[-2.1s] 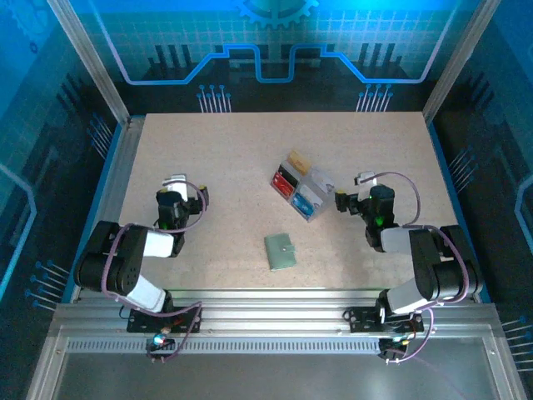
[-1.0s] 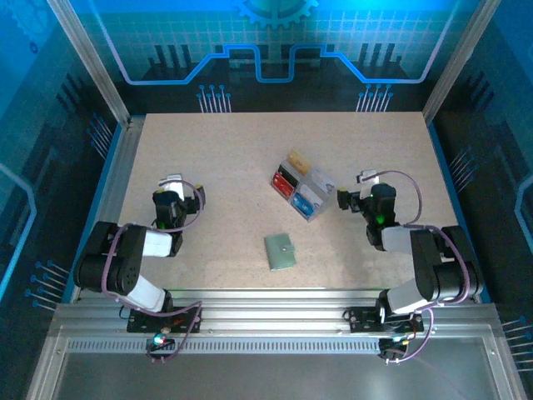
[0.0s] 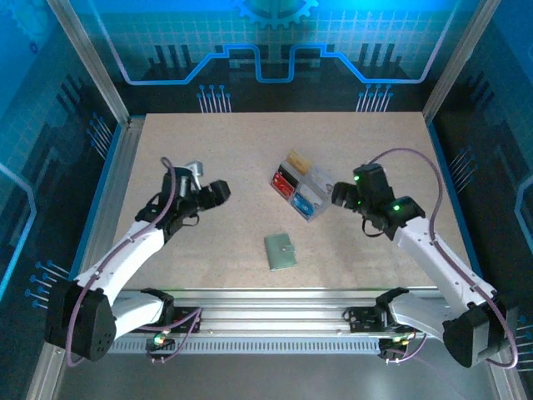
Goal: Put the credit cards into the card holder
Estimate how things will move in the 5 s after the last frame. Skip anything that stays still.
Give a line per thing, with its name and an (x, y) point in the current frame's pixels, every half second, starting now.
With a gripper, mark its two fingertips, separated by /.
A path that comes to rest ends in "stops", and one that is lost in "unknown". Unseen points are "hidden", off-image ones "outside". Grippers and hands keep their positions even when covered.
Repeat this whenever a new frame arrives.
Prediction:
robot's left gripper: (209, 194)/(226, 188) (264, 234)/(268, 233) (269, 239)/(273, 238) (269, 243)/(272, 242) (270, 243)/(273, 242) (270, 243)/(273, 243) (271, 243)/(273, 243) (274, 241)/(276, 241) stops
robot's right gripper: (341, 191)/(369, 198) (305, 237)/(314, 234) (281, 251)/(290, 248) (280, 253)/(289, 249) (280, 253)/(290, 249) (285, 250)/(286, 250) (289, 248)/(289, 248) (294, 244)/(294, 244) (308, 247)/(308, 247) (288, 247)/(299, 243) (286, 241)/(294, 238)

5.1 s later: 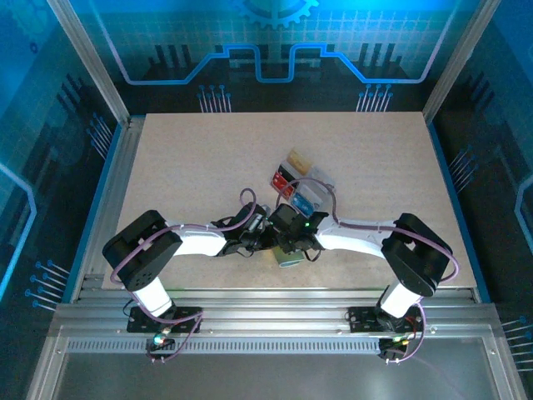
green card holder: (287, 249) (288, 249) (288, 249) (288, 249) (287, 250) (286, 250) (284, 250) (281, 249) (281, 249) (290, 247) (302, 243)
robot's left gripper: (275, 242)/(276, 241) (275, 241)/(276, 241) (275, 241)/(276, 241) (275, 240)/(278, 240) (265, 246)/(272, 245) (261, 250)/(269, 249) (262, 254)/(268, 254) (262, 255)/(268, 255) (263, 255)/(268, 255) (264, 255)/(271, 254) (265, 253)/(274, 252)
robot's right gripper: (286, 242)/(294, 238) (291, 241)/(291, 240) (296, 239)/(296, 239) (315, 239)/(318, 239) (298, 234)/(302, 233) (290, 240)/(300, 239) (289, 249)/(300, 247) (284, 247)/(293, 246) (280, 246)/(288, 245) (292, 245)/(292, 245) (308, 241)/(308, 241)

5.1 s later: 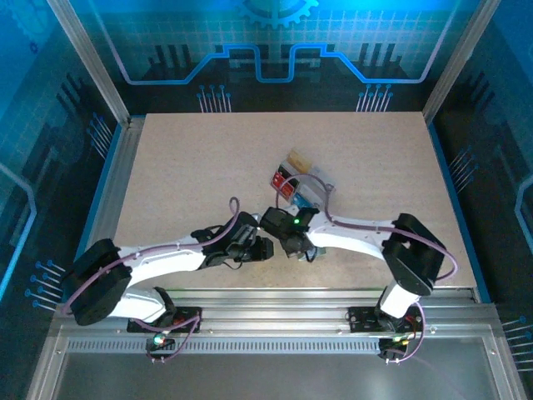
robot's left gripper: (263, 251)/(271, 250) (247, 250)/(256, 249) (255, 248)/(261, 247) (279, 246)/(279, 246) (280, 249)/(281, 249) (275, 243)/(276, 242) stops
robot's right gripper: (301, 241)/(302, 240) (273, 251)/(288, 246) (283, 250)/(291, 249) (291, 248)/(291, 248) (305, 239)/(306, 239) (315, 245)/(315, 245) (312, 243)/(321, 243) (307, 242)/(314, 240) (304, 241)/(309, 240) (301, 239)/(301, 239) (284, 243)/(291, 241)

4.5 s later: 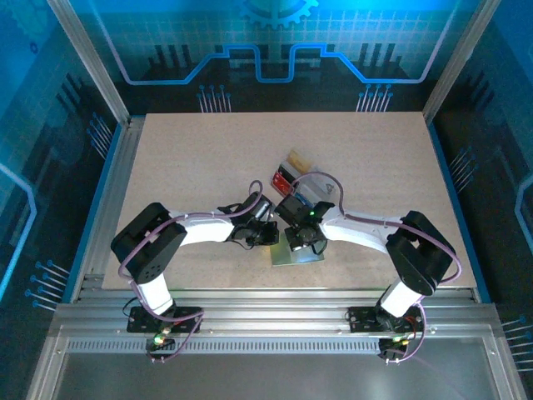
robot's right gripper: (301, 239)/(301, 239) (284, 243)/(291, 241) (281, 248)/(290, 246) (281, 251)/(293, 248) (285, 250)/(297, 248) (290, 250)/(294, 250) (294, 251)/(296, 250) (294, 249)/(301, 248) (296, 245)/(304, 244) (292, 248)/(306, 247) (293, 245)/(311, 244)

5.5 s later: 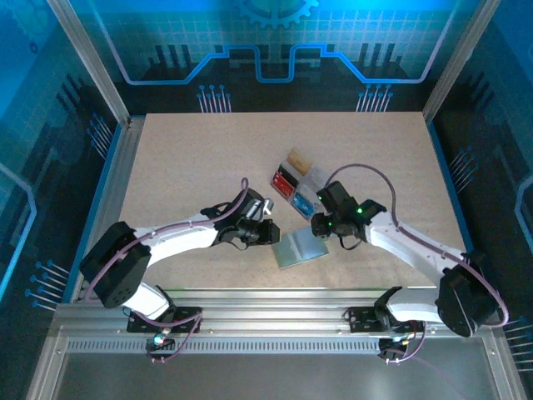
silver-white credit card: (321, 181) (321, 181) hidden hidden hidden hidden hidden hidden hidden (316, 170) (316, 196)
robot's left gripper: (275, 239)/(278, 238) (282, 236)/(286, 236) (278, 231)/(282, 230) (278, 230)/(282, 229) (277, 229)/(281, 228) (277, 230)/(280, 229) (276, 230)/(280, 229) (275, 230)/(279, 229) (275, 229)/(279, 228) (272, 231)/(277, 230) (272, 251)/(280, 250)
robot's right gripper: (317, 227)/(327, 226) (320, 189)/(342, 187) (318, 185)/(339, 181) (323, 182)/(342, 177) (327, 178)/(341, 175) (328, 178)/(339, 174) (328, 177)/(335, 174) (327, 177)/(331, 175) (324, 177)/(324, 177) (320, 177)/(320, 177) (317, 206)/(317, 206)

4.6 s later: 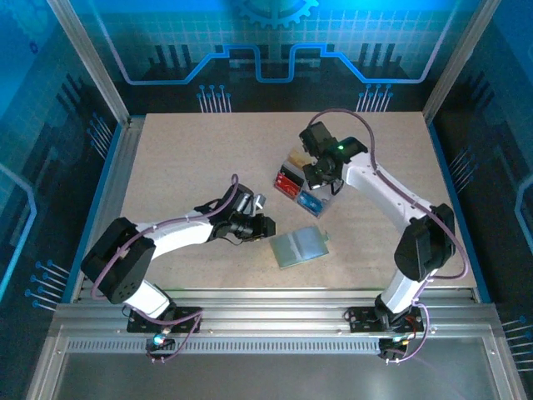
silver-white credit card: (316, 170) (315, 201) (312, 228) (305, 237) (303, 242) (306, 243) (307, 247) (304, 246) (303, 244) stops
robot's left gripper: (270, 234)/(275, 233) (273, 253)/(280, 253) (272, 256)/(278, 256) (270, 251)/(275, 250) (264, 242)/(269, 241) (267, 237)/(273, 237) (275, 237)/(280, 238) (272, 241)/(277, 241) stops
robot's right gripper: (320, 178)/(320, 178) (319, 216)/(319, 216) (317, 235)/(317, 235) (310, 240)/(310, 240) (309, 246)/(309, 246) (313, 243)/(313, 243) (313, 249)/(313, 249) (312, 248)/(312, 248) (309, 247)/(309, 247) stops

